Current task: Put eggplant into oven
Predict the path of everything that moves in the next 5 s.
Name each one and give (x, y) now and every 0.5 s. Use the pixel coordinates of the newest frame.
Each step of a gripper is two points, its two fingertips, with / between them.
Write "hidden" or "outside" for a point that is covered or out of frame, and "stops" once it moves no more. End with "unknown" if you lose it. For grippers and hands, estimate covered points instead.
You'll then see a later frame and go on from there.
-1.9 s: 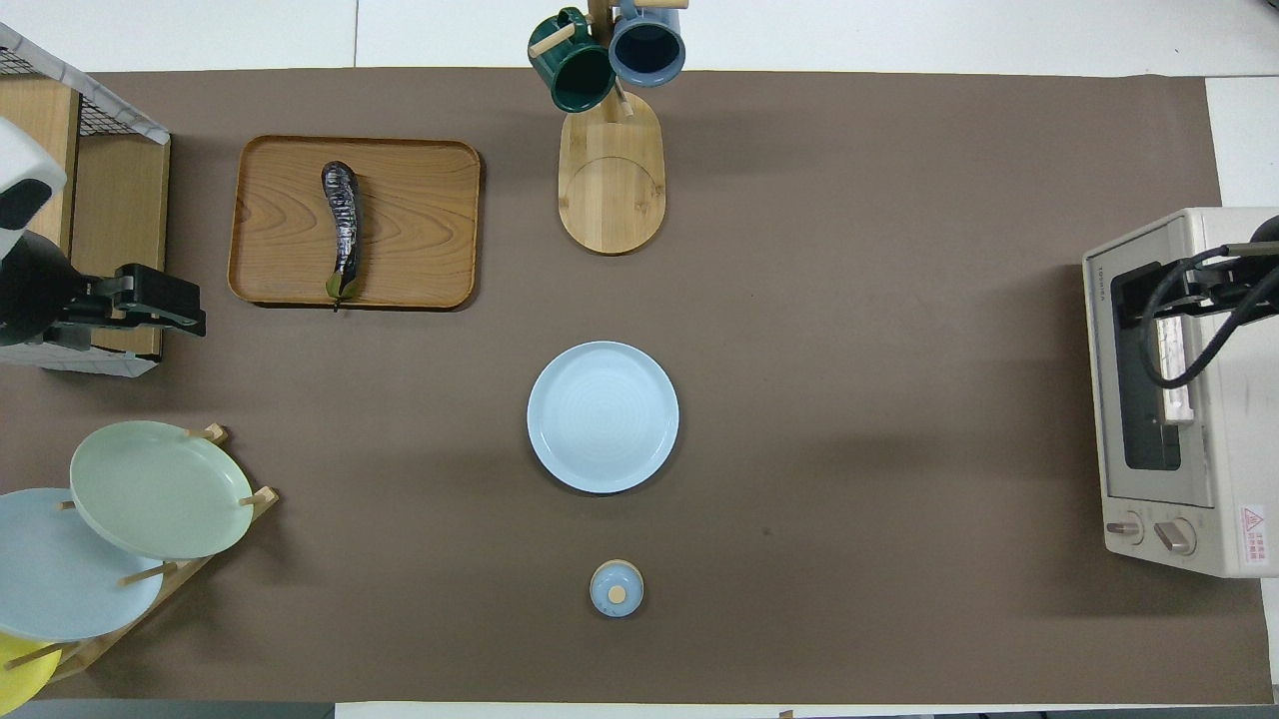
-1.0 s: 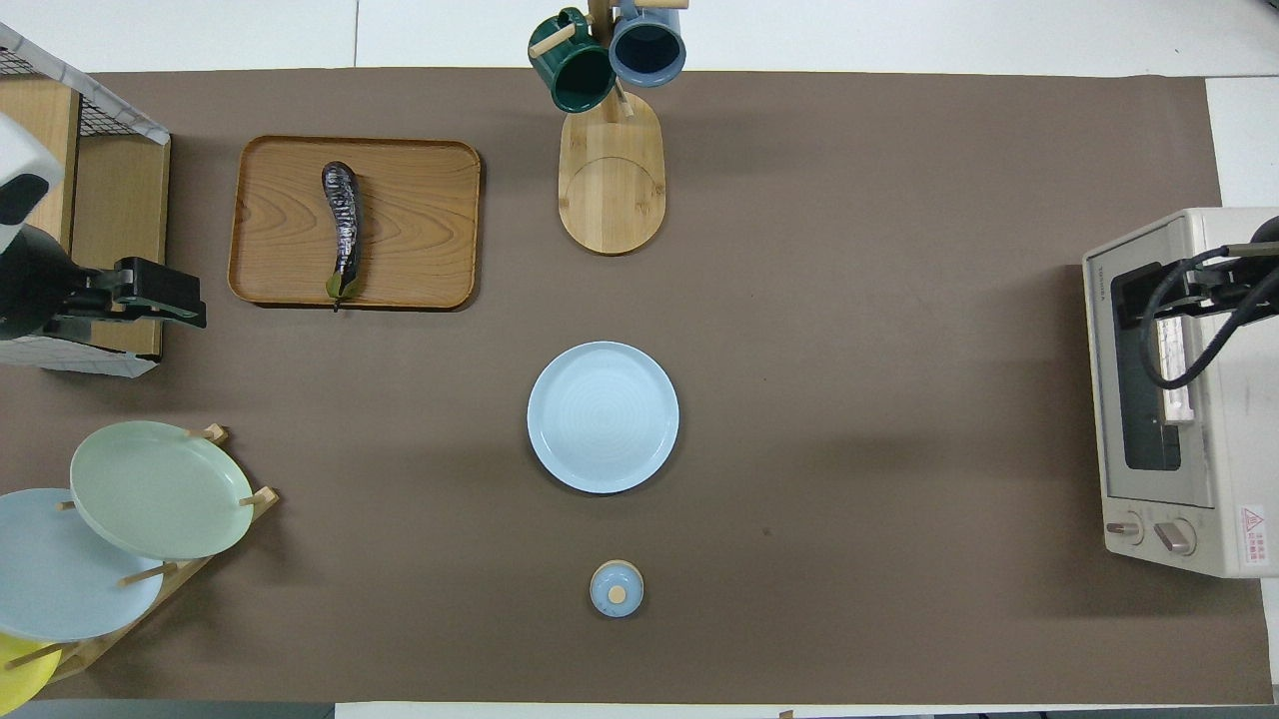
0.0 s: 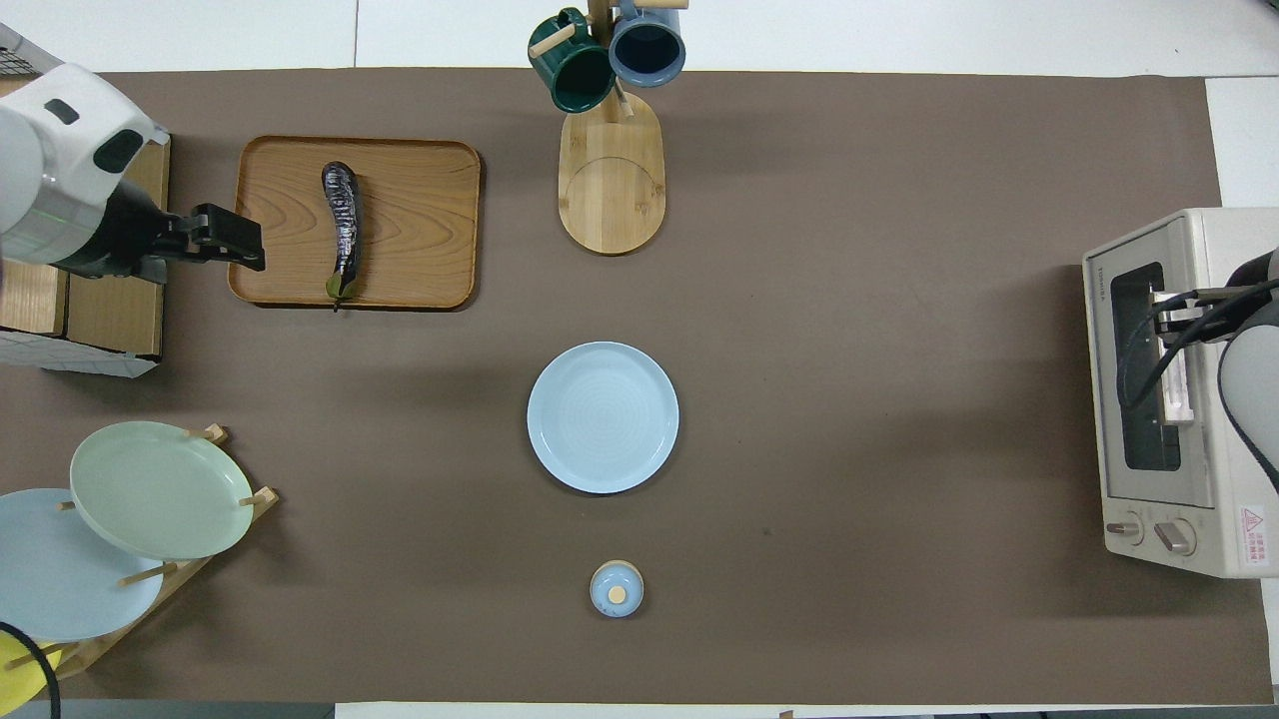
purple eggplant: (344, 232) (344, 232) (344, 232) (344, 232) (344, 228) (338, 220) (362, 233) (575, 375) (617, 439) (607, 431) (605, 429)
oven door with glass window: (1151, 365) (1151, 365) (1135, 365) (1098, 367) (1053, 372) (1035, 375) stops
robot's left gripper: (251, 254)/(157, 267) (336, 211)/(262, 222) (372, 205)/(303, 204) (379, 216)/(313, 216) (377, 225)/(326, 224) (352, 207)/(331, 209) (419, 240)/(395, 247) (581, 345)/(558, 352) (626, 421)/(604, 426) (621, 413)/(584, 422) (498, 308)/(415, 328)
robot's right gripper: (1171, 336)/(1170, 336) (1171, 355)/(1170, 355) (1139, 357)/(1138, 357) (1013, 358)/(1012, 358) (970, 357)/(969, 357) (951, 360)/(950, 360) (925, 337)/(923, 337) (949, 312)/(900, 314) (962, 310)/(891, 313) (961, 311)/(890, 313) (882, 307)/(812, 312)

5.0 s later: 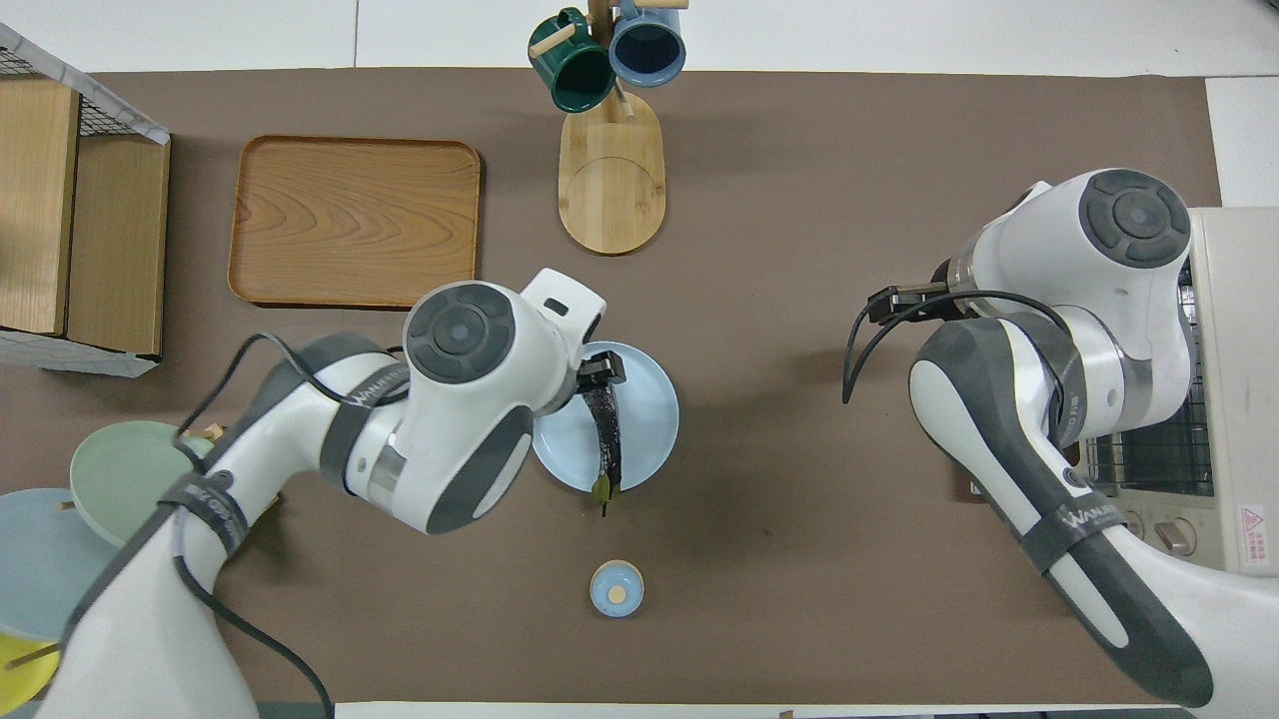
purple eggplant: (605, 429) hidden (605, 429) (605, 429) (605, 429) (615, 429) (688, 381) (835, 330) (897, 312) hidden hidden
light blue plate: (602, 415) (602, 415) (602, 415) (602, 415) (602, 415) (609, 417) (669, 374) (788, 319) (857, 304) hidden hidden
robot's left gripper: (516, 317)/(434, 337) (271, 265)/(177, 279) (207, 317)/(109, 323) (206, 325)/(105, 330) (196, 337)/(92, 342) (185, 320)/(80, 326) (182, 320)/(77, 326) (183, 320)/(78, 326) (170, 320)/(61, 325) stops
robot's right gripper: (896, 306)/(826, 312) (653, 361)/(592, 361) (557, 392)/(511, 393) (558, 417)/(513, 420) (557, 424)/(524, 426) (542, 422)/(538, 422) (582, 393)/(580, 394) (723, 325)/(721, 325) (862, 303)/(860, 303) (978, 311)/(976, 312) (1004, 327)/(1002, 328)

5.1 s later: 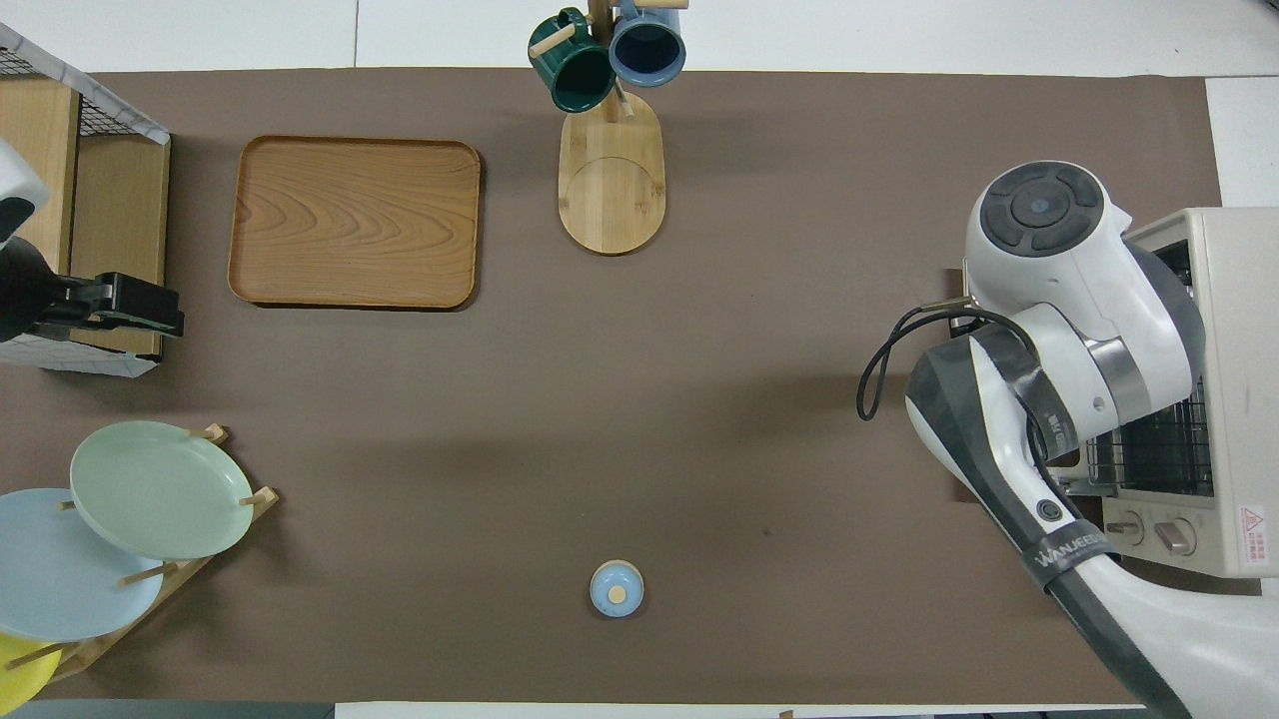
oven door with glass window: (1035, 375) (1035, 375) (1035, 375) (1035, 375) (1035, 375) (1035, 375) (1035, 375) (1035, 375) (1035, 375) (1046, 371) (1090, 366)
robot's right gripper: (1014, 332)/(1011, 332) (1031, 349)/(1028, 349) (1042, 362)/(1040, 363) (1066, 366)/(1063, 367) (1051, 365)/(1023, 367) (966, 346)/(965, 346) (942, 364)/(941, 364) (943, 375)/(943, 375) (955, 373)/(954, 373) (977, 359)/(976, 360) (1056, 341)/(1055, 341)

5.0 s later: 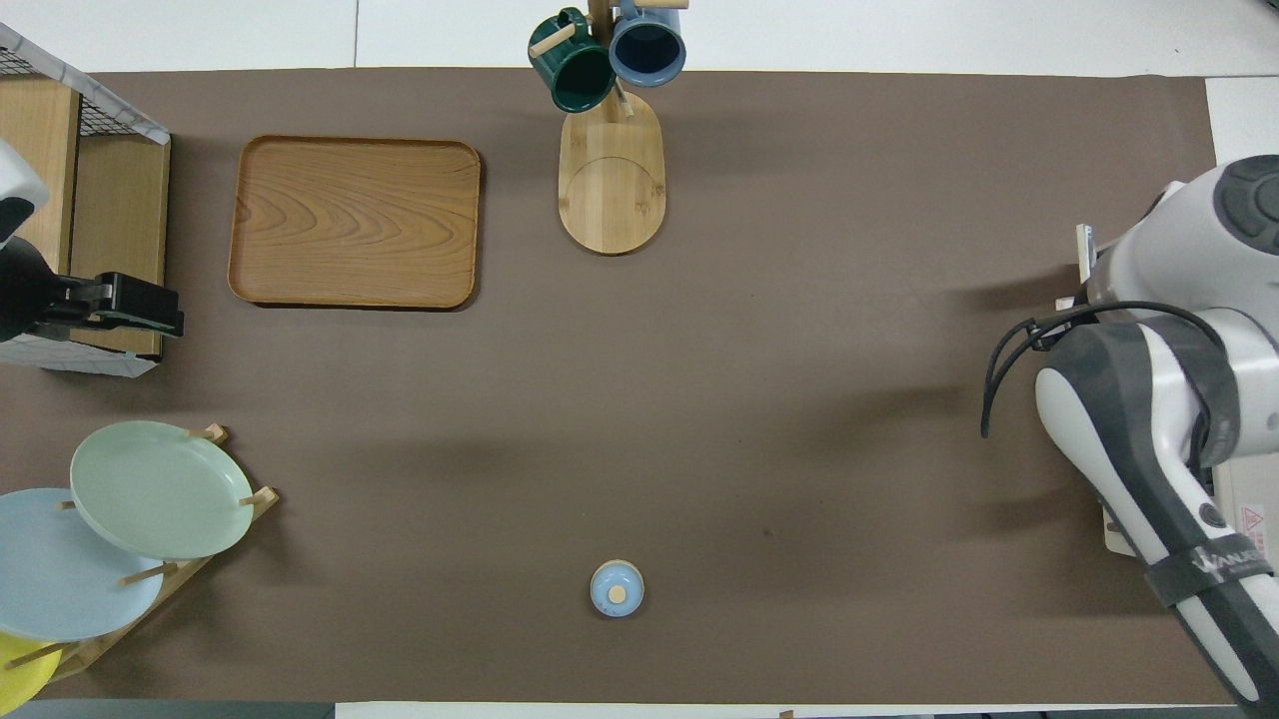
oven door with glass window: (1093, 365) (1123, 365) (1147, 365) stops
robot's right gripper: (1063, 340)/(1062, 340) (1157, 339)/(1157, 339) (1179, 326)/(1147, 328) (1211, 315)/(1112, 321) (1215, 316)/(1114, 319) (1224, 318)/(1123, 319) (1241, 321)/(1139, 319) (1240, 335)/(1138, 332) (1252, 328)/(1149, 324) (1251, 319)/(1146, 315) (1242, 312)/(1136, 311)

